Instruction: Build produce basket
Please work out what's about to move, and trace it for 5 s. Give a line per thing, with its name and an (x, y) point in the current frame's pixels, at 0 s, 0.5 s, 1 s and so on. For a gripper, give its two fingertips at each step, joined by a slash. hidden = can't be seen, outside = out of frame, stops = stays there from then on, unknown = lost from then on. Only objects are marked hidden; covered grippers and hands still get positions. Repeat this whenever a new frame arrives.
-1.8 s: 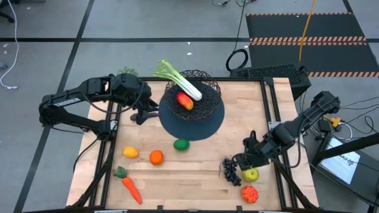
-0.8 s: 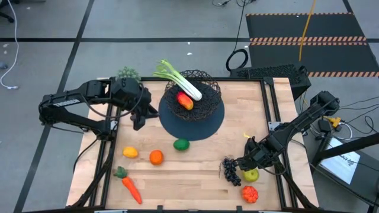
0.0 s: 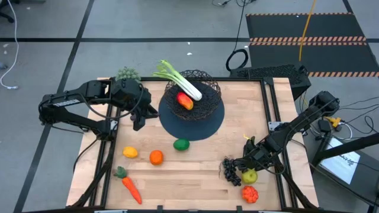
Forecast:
green pear: (249, 176) (248, 177) (241, 175) (235, 172) (229, 174) (214, 157) (205, 133) (201, 116) (203, 108) (204, 100) (204, 99)
dark grape bunch: (231, 172) (230, 172) (227, 170) (224, 167) stops
robot's right gripper: (243, 173)/(255, 171) (243, 174)/(252, 173) (231, 167)/(239, 168) (231, 167)/(239, 167) (227, 170)/(234, 171) (214, 150)/(218, 153) (207, 128)/(208, 129) (208, 112)/(208, 111) (207, 108)/(209, 103) (207, 103)/(211, 95) (208, 99)/(211, 95)

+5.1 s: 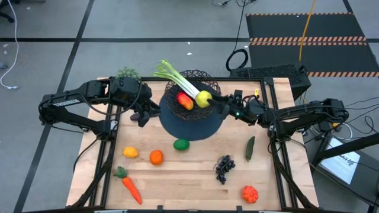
green pear: (204, 99) (203, 100) (203, 101) (204, 98) (208, 93) (206, 86) (200, 78) (206, 93) stops
robot's left gripper: (160, 109)/(161, 112) (160, 108)/(161, 111) (160, 108)/(161, 111) (160, 107)/(161, 110) (160, 103)/(161, 106) (163, 102)/(165, 105) (167, 105)/(169, 108) (168, 110)/(169, 113) (155, 111)/(158, 114) (148, 112)/(150, 120) (138, 110)/(143, 120)
robot's right gripper: (208, 99)/(211, 95) (210, 96)/(209, 98) (210, 96)/(210, 100) (210, 94)/(211, 95) (210, 90)/(214, 91) (215, 79)/(220, 80) (201, 75)/(207, 75) (201, 73)/(208, 72) (203, 79)/(208, 76) (205, 104)/(210, 99) (207, 105)/(213, 100)

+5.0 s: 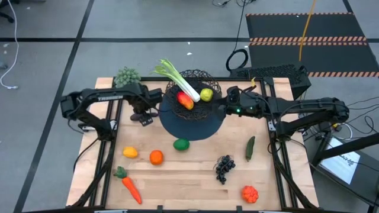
purple eggplant: (144, 116) (144, 116) (144, 116) (144, 116) (143, 117) (140, 120) (146, 122) (154, 117) (157, 112) stops
robot's left gripper: (138, 110)/(143, 120) (140, 110)/(144, 119) (141, 111)/(144, 120) (137, 115)/(139, 123) (138, 121)/(139, 126) (132, 124)/(134, 129) (140, 130)/(143, 134) (159, 126)/(159, 127) (161, 121)/(161, 122) (162, 115)/(161, 122) (163, 110)/(162, 119)
robot's right gripper: (207, 105)/(213, 100) (207, 97)/(213, 93) (206, 105)/(210, 101) (205, 104)/(210, 100) (205, 107)/(210, 102) stops

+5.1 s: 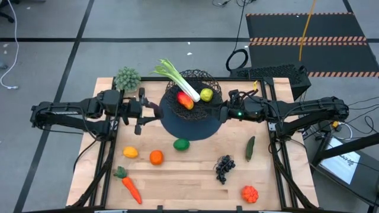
purple eggplant: (156, 110) (157, 107) (158, 103) (161, 99) (170, 90) (180, 90) (184, 97) (183, 102) (182, 105) (184, 110) (184, 111)
robot's left gripper: (163, 109)/(162, 118) (163, 110)/(162, 117) (162, 113)/(163, 114) (167, 108)/(166, 109) (176, 94)/(176, 97) (182, 87)/(184, 93) (184, 97)/(184, 103) (179, 101)/(180, 107) (174, 100)/(176, 108) (175, 101)/(177, 109) (168, 128)/(171, 132)
robot's right gripper: (205, 108)/(210, 105) (205, 109)/(210, 105) (205, 109)/(210, 103) (205, 117)/(208, 111) (205, 113)/(209, 105) (206, 100)/(211, 97) (209, 88)/(215, 87) (208, 91)/(214, 89) (209, 94)/(213, 91) (218, 98)/(220, 94) (223, 104)/(227, 98)

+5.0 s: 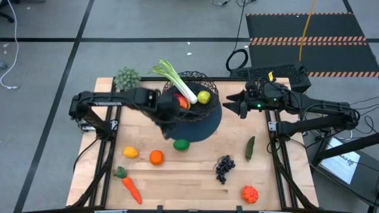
orange carrot: (129, 185) (129, 185) (129, 185) (129, 185) (129, 185) (129, 185) (130, 185) (132, 186) (135, 177) (141, 150) (148, 123)
robot's left gripper: (169, 126)/(172, 130) (157, 150)/(160, 155) (138, 160)/(148, 168) (127, 174)/(138, 181) (125, 185)/(136, 186) (119, 180)/(130, 181) (123, 184)/(134, 184) (125, 184)/(135, 185) (130, 180)/(136, 182) (133, 150)/(138, 150) (146, 109)/(147, 109)

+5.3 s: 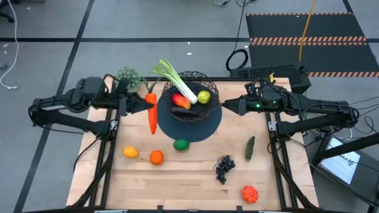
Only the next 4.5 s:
orange carrot: (152, 106) (160, 98) (165, 94) (167, 91) (167, 88) (167, 87) (168, 89) (172, 92) (180, 94) (189, 94)
robot's left gripper: (156, 104)/(155, 106) (166, 98)/(161, 99) (172, 93)/(167, 94) (173, 91)/(168, 94) (172, 87)/(169, 94) (172, 87)/(169, 95) (173, 88)/(169, 94) (177, 90)/(174, 92) (182, 91)/(181, 86) (192, 92)/(192, 89)
robot's right gripper: (222, 104)/(225, 102) (216, 106)/(218, 105) (216, 109)/(218, 106) (216, 109)/(218, 106) (216, 110)/(219, 106) (216, 110)/(219, 106) (216, 110)/(219, 106) (216, 111)/(220, 106) (217, 109)/(220, 100) (218, 111)/(221, 100)

